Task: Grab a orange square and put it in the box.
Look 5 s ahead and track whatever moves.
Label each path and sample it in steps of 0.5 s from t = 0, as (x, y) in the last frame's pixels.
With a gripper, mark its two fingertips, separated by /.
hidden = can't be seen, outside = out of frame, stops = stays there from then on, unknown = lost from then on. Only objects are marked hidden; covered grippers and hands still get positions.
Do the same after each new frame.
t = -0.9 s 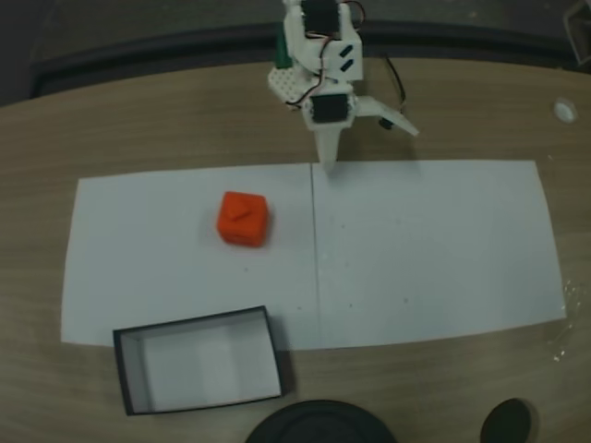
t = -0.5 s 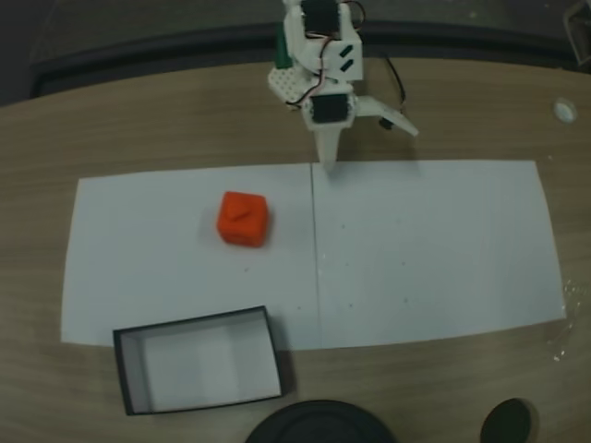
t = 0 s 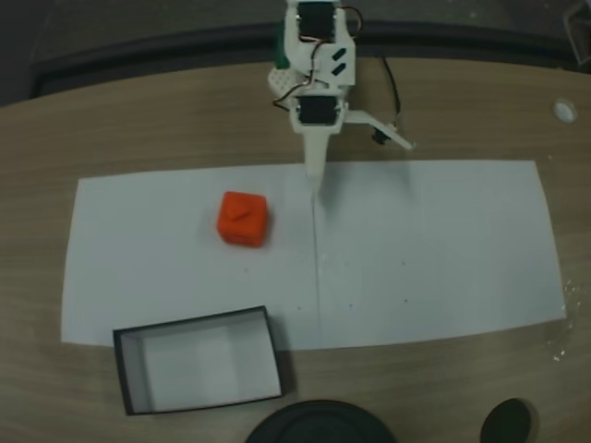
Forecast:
orange cube: (243, 219) (243, 219) (243, 219) (244, 219) (248, 223) (280, 261) (202, 331) (197, 351) (204, 355) stops
gripper: (316, 197)/(316, 195) (234, 164)/(253, 168) (225, 202)/(262, 163) (228, 221)/(264, 173) (233, 236)/(255, 203) (263, 295)/(271, 273) (191, 381)/(207, 361) (173, 375)/(190, 356) (170, 322)/(208, 284) outside outside

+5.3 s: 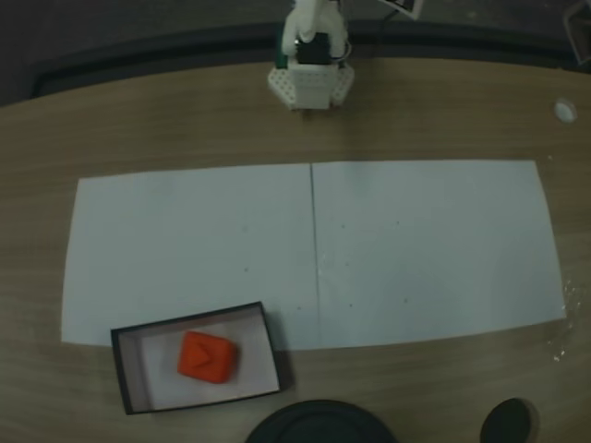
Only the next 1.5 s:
gripper: outside (354, 119)/(354, 119) (350, 178)/(350, 178) (344, 187)/(344, 187)

